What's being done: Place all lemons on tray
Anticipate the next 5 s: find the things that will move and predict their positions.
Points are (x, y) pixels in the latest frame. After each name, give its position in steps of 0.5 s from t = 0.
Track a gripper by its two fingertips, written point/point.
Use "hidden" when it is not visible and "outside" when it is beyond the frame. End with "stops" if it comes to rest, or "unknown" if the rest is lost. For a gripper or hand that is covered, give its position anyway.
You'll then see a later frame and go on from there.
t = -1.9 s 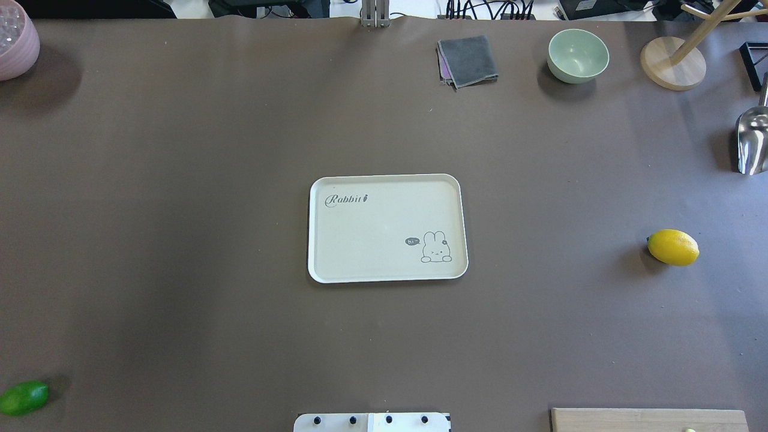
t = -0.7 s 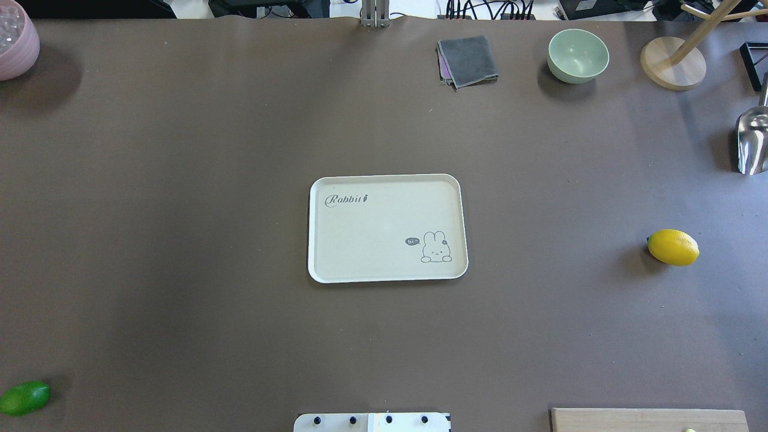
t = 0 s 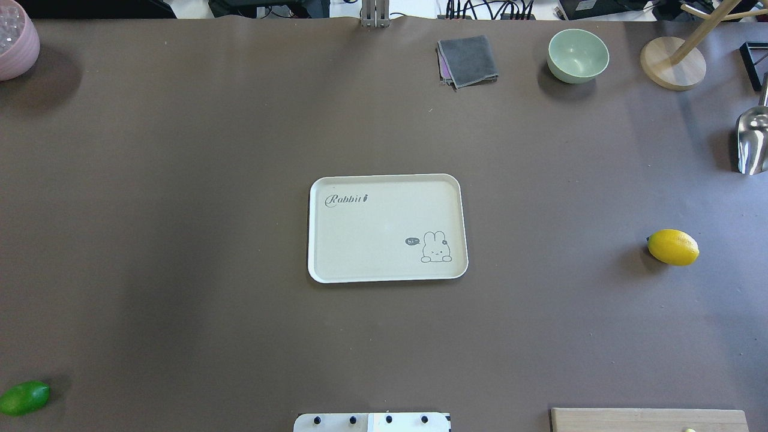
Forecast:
green lime: (24, 398) (24, 398) (24, 398) (24, 398) (24, 398) (24, 398) (24, 398) (25, 397) (27, 397) (30, 394) (72, 373)
robot's left gripper: outside outside outside outside outside (2, 363)/(5, 400) (18, 360)/(22, 397) (23, 370)/(25, 406) (28, 379)/(29, 407) (31, 381)/(31, 402) (68, 362)/(69, 381)

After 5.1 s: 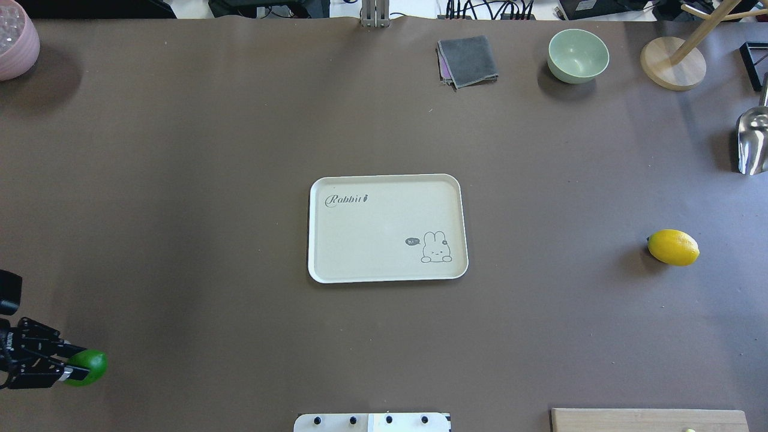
green lime: (84, 367) (170, 298) (256, 226) (321, 190) (355, 201) (361, 208) (353, 206) (347, 204) stops
robot's left gripper: (85, 354)/(87, 372) (171, 289)/(177, 300) (250, 219)/(263, 225) (314, 184)/(332, 187) (353, 192)/(372, 196) (348, 197)/(384, 203) (299, 167)/(339, 171) (145, 135)/(181, 145) (21, 130)/(56, 151) (6, 131)/(40, 153) (6, 132)/(40, 154)
robot's right gripper: outside outside outside outside outside outside outside outside outside (735, 217)/outside (707, 253)/(730, 216)

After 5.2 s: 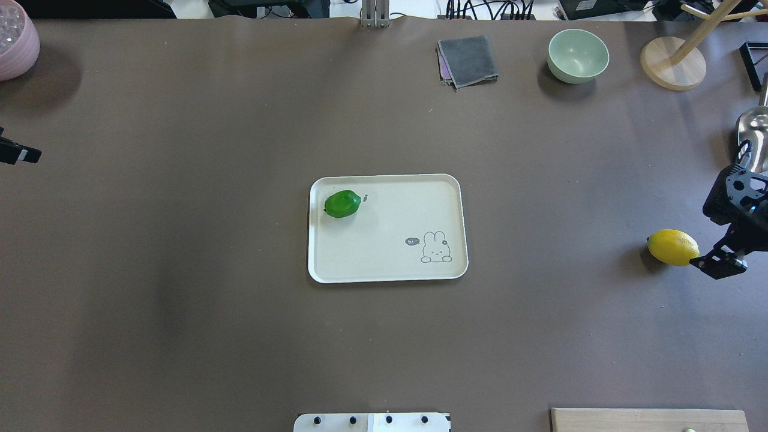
green lime: (342, 204) (342, 204) (342, 204) (342, 204) (342, 204) (342, 204) (342, 204) (342, 204) (337, 199) (333, 191) (331, 188)
yellow lemon: (673, 247) (673, 247) (672, 246) (672, 244) (652, 233) (550, 230) (463, 228) (403, 231) (357, 222) (347, 214) (346, 212)
robot's left gripper: (7, 133)/(41, 155) (8, 133)/(42, 155) (8, 134)/(42, 156) (8, 134)/(42, 156) (8, 134)/(42, 156) (9, 134)/(43, 155) (12, 132)/(45, 154) (12, 133)/(46, 154) (11, 134)/(45, 155) outside/(6, 147) outside
robot's right gripper: (694, 262)/(713, 223) (669, 257)/(687, 217) (667, 261)/(684, 223) (667, 265)/(683, 230) (646, 252)/(664, 229) (536, 240)/(563, 230) (436, 237)/(468, 234) (403, 226)/(444, 223) (425, 193)/(471, 192) (545, 146)/(594, 140) (721, 139)/outside

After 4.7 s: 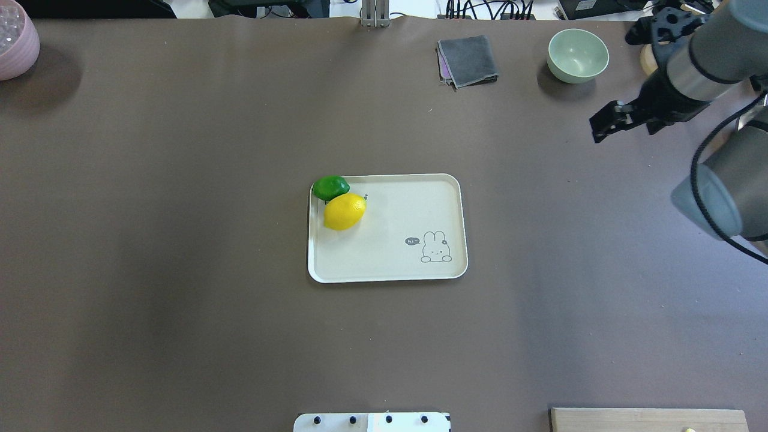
robot's right gripper: (596, 140)/(646, 132) outside outside outside outside outside outside outside outside stops

